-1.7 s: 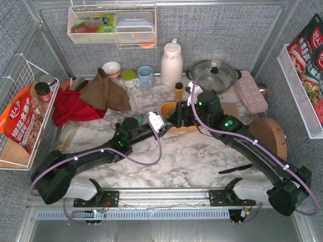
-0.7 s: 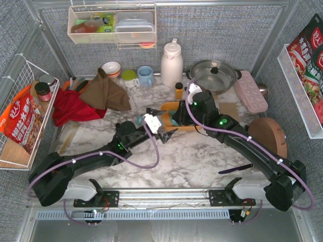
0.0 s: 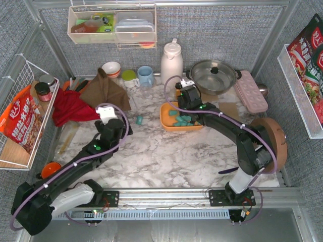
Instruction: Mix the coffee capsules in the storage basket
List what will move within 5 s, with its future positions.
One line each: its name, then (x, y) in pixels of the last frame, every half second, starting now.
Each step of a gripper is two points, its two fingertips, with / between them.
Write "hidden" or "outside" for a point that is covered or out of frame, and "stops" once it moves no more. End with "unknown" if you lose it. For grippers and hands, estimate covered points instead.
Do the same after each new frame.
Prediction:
black coffee capsule: hidden hidden hidden hidden hidden (127, 116) (147, 102) (170, 99) (173, 109) (171, 117) (169, 118)
robot's left gripper: (111, 128)/(128, 123) (101, 128)/(115, 122) (111, 123)/(122, 119) (116, 127)/(124, 124) (117, 126)/(122, 125) (124, 115)/(128, 114) (143, 101)/(148, 102) (166, 98)/(170, 99) (170, 106)/(175, 107) (155, 104)/(170, 106) (116, 137)/(133, 131)
robot's right gripper: (182, 109)/(190, 107) (185, 114)/(194, 112) (183, 115)/(192, 112) (182, 115)/(191, 112) (182, 116)/(191, 113) (182, 114)/(191, 112) (186, 117)/(196, 114) (190, 120)/(200, 118) stops

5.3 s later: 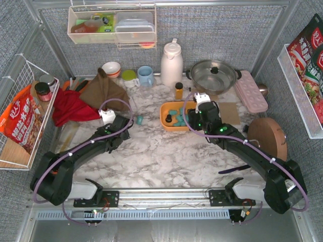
black coffee capsule: hidden hidden hidden hidden (141, 124) (160, 123) (164, 123) (166, 123) (168, 122) (172, 120) (174, 120)
robot's left gripper: (109, 141)/(123, 134) (114, 137)/(126, 132) (119, 137)/(128, 134) (122, 134)/(128, 132) (138, 126)/(144, 128) (161, 120)/(166, 126) (166, 120)/(170, 126) (165, 118)/(171, 126) (154, 115)/(167, 129) (135, 114)/(151, 117) (130, 120)/(144, 120)
robot's right gripper: (189, 121)/(199, 118) (189, 121)/(199, 118) (188, 121)/(198, 119) (188, 121)/(198, 119) (178, 118)/(187, 116) (165, 117)/(173, 115) (165, 118)/(171, 116) (165, 117)/(169, 116) (170, 112)/(174, 112) (174, 107)/(184, 105) (177, 110)/(187, 108)

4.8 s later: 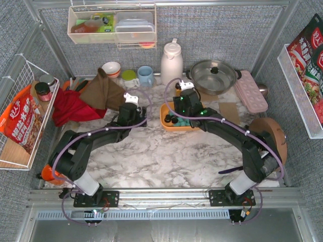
teal coffee capsule: hidden hidden hidden (144, 121) (148, 123) (151, 124) (158, 124) (171, 122) (183, 121) (189, 120) (189, 120)
robot's left gripper: (130, 118)/(146, 118) (133, 121)/(145, 122) (135, 121)/(141, 121) (138, 122)/(143, 124) (149, 121)/(153, 125) (151, 121)/(155, 125) (147, 116)/(157, 127) (130, 113)/(146, 120) (110, 125)/(128, 128) (104, 127)/(123, 130) (103, 127)/(122, 130)
robot's right gripper: (176, 109)/(187, 107) (176, 112)/(187, 110) (176, 113)/(186, 111) (168, 114)/(178, 112) (151, 119)/(161, 117) (148, 121)/(157, 119) (149, 120)/(154, 119) (162, 113)/(168, 112) (186, 109)/(193, 107) (194, 107)/(204, 105) (203, 111)/(221, 111)

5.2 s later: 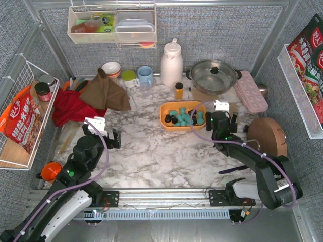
robot's left gripper: (102, 128)/(121, 130) (100, 129)/(119, 132) (100, 130)/(119, 129) (85, 130)/(102, 125) (81, 132)/(98, 126) (75, 126)/(90, 118) stops
robot's right gripper: (214, 121)/(232, 122) (210, 128)/(227, 128) (211, 121)/(227, 121) stops

